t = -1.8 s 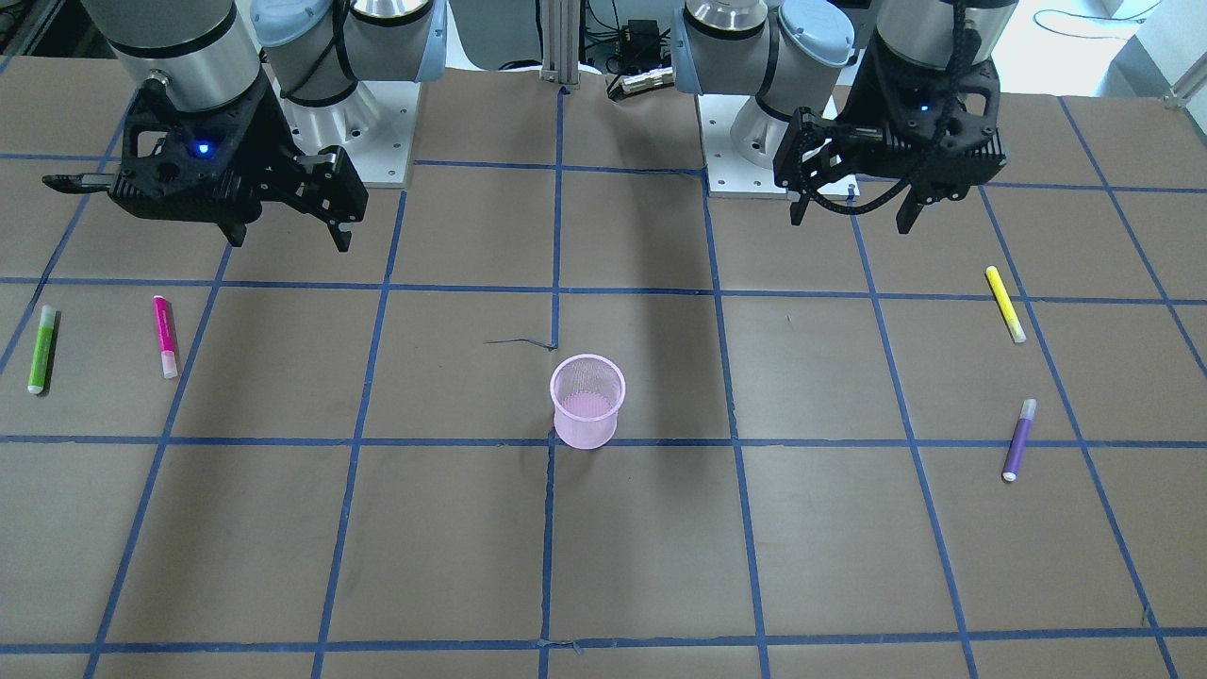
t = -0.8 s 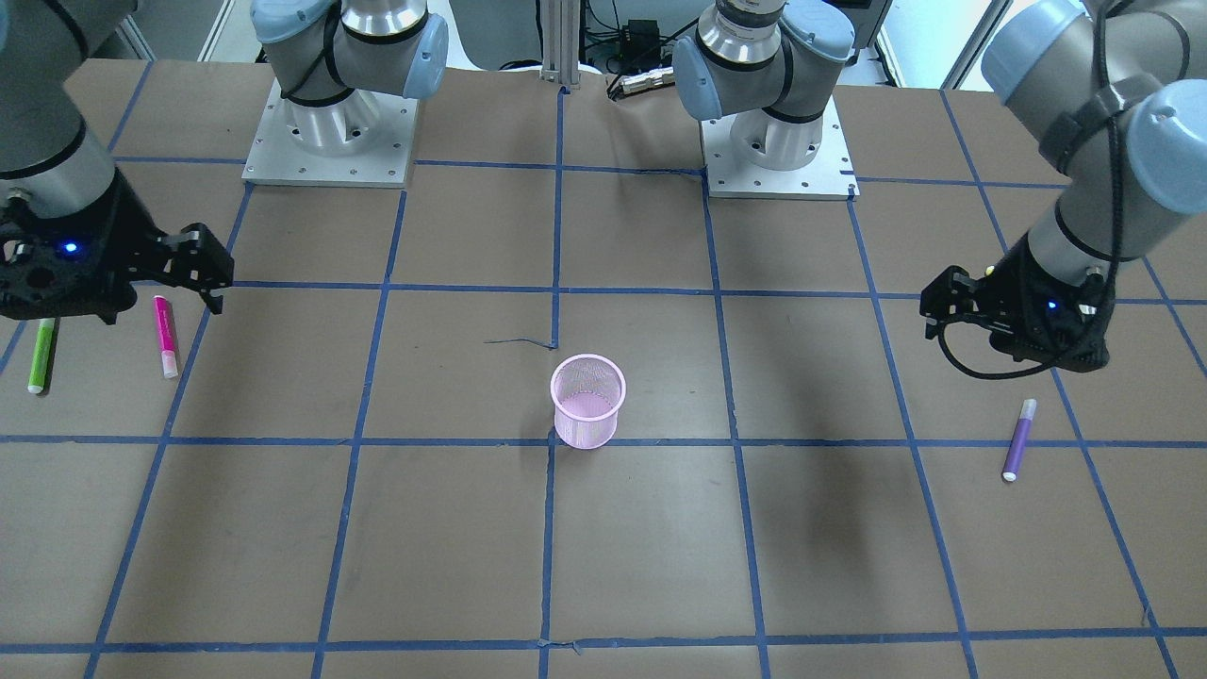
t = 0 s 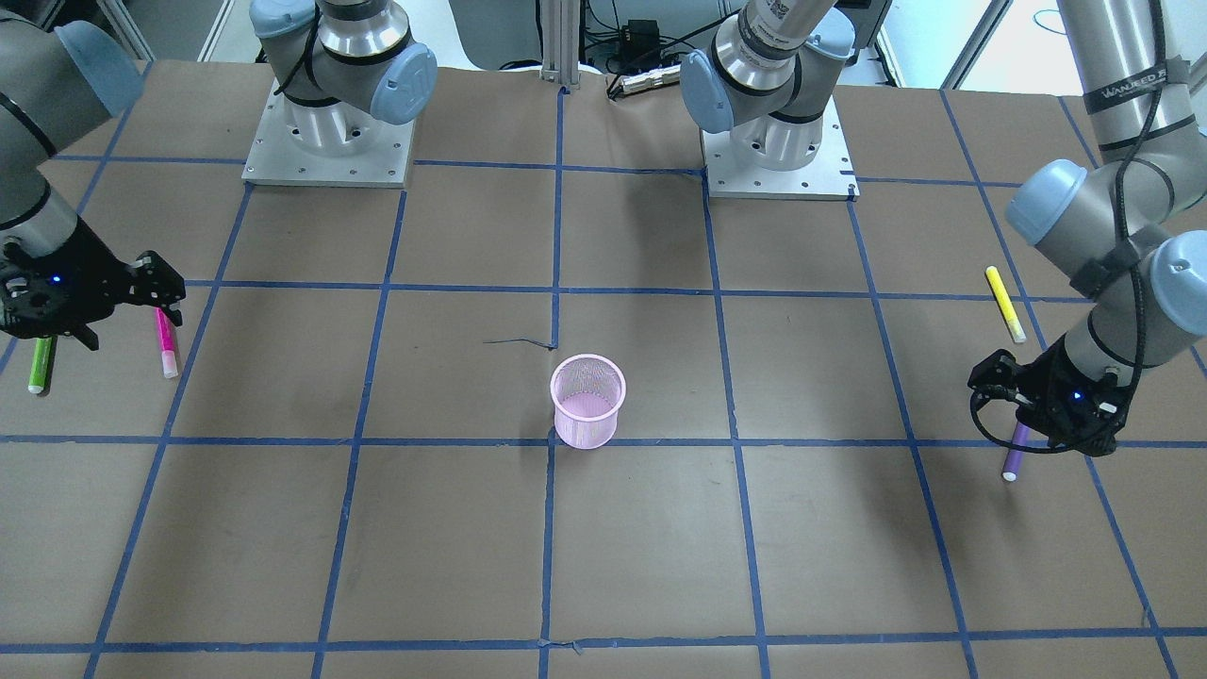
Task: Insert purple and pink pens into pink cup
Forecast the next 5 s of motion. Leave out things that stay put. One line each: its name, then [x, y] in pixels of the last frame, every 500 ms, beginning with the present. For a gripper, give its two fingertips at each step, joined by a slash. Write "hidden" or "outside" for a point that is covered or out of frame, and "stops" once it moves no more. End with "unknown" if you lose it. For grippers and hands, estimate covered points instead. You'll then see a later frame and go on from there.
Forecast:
pink pen: [166, 336] [166, 336] [166, 336] [166, 336] [165, 335] [158, 334] [134, 328] [173, 338] [272, 352] [440, 351] [505, 354]
purple pen: [1018, 439] [1018, 439] [1018, 439] [1018, 439] [1018, 439] [1019, 439] [1020, 438] [1011, 437] [995, 435] [971, 435] [965, 437]
robot's left gripper: [1044, 442]/[974, 408] [1055, 465]/[988, 432] [1048, 473]/[983, 440] [1039, 472]/[986, 445] [1028, 471]/[989, 451] [1025, 471]/[989, 453] [1014, 467]/[1002, 461] [1016, 465]/[1004, 460] [992, 462]/[979, 457] [968, 463]/[955, 458] [960, 465]/[946, 459]
robot's right gripper: [178, 325]/[99, 347] [187, 332]/[115, 360] [179, 327]/[111, 356] [194, 322]/[135, 349] [187, 325]/[145, 343] [162, 326]/[150, 331] [137, 321]/[124, 326] [132, 314]/[118, 322] [262, 341]/[250, 352] [434, 343]/[424, 353] [523, 341]/[515, 350]

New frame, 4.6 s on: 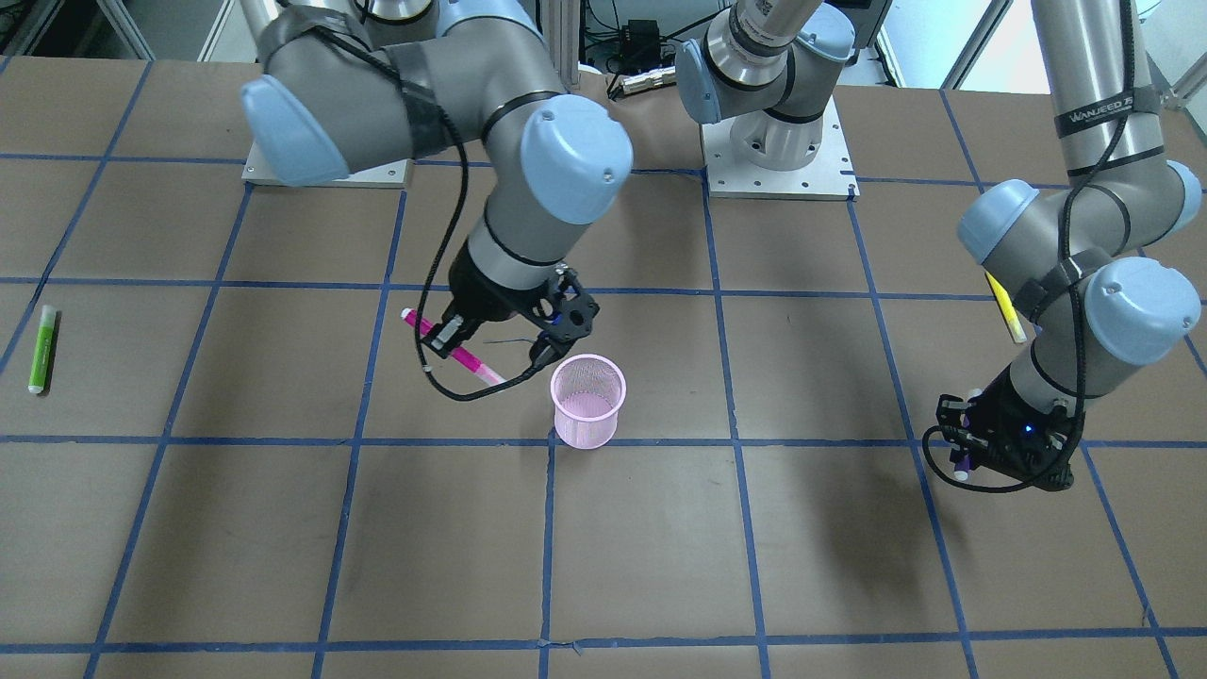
pink pen: [455, 349] [510, 355] [553, 361] [569, 368] [581, 396] stops
purple pen: [969, 436] [965, 437] [961, 438] [960, 438] [929, 431] [855, 415] [780, 399] [667, 344] [629, 345] [607, 358] [585, 371]
robot's left gripper: [967, 463]/[953, 458] [960, 465]/[946, 459] [958, 465]/[945, 459] [957, 464]/[943, 458] [955, 464]/[942, 458] [907, 466]/[893, 461] [776, 428]/[762, 423] [657, 366]/[642, 359] [606, 371]/[591, 364] [598, 385]/[584, 378] [578, 406]/[564, 399]
robot's right gripper: [447, 341]/[438, 351] [528, 343]/[520, 351] [545, 351]/[538, 360] [564, 359]/[557, 367] [578, 344]/[548, 383] [500, 334]/[436, 378] [330, 290]/[230, 318] [303, 283]/[201, 295] [330, 282]/[236, 283] [311, 279]/[217, 273] [302, 266]/[211, 248]

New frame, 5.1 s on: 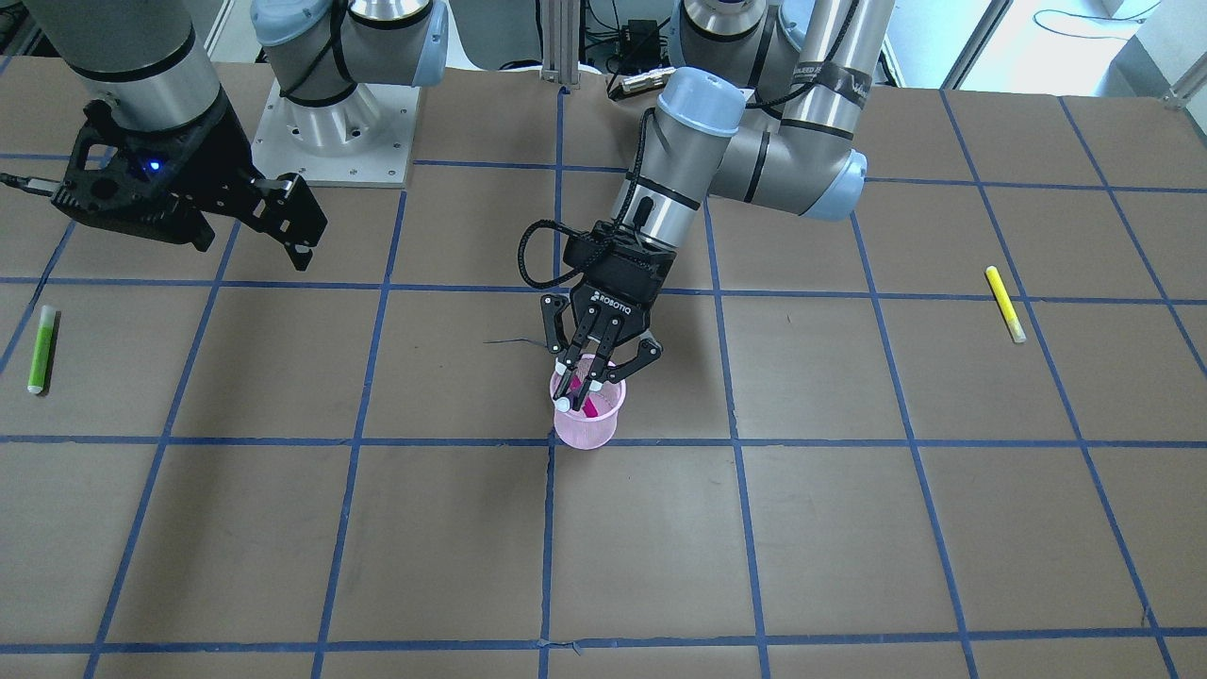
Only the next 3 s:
purple pen: [581, 373] [586, 375] [590, 376] [593, 380] [591, 393] [588, 406] [587, 407]
robot's left gripper: [573, 407]/[559, 400] [572, 406]/[558, 399] [575, 409]/[562, 402] [588, 414]/[570, 406] [618, 424]/[551, 393] [646, 443]/[570, 414] [777, 388]/[687, 370]
robot's right gripper: [303, 264]/[213, 246] [302, 258]/[212, 240] [316, 251]/[226, 232] [326, 250]/[236, 232] [323, 251]/[233, 232] [334, 244]/[246, 228] [333, 243]/[245, 226]

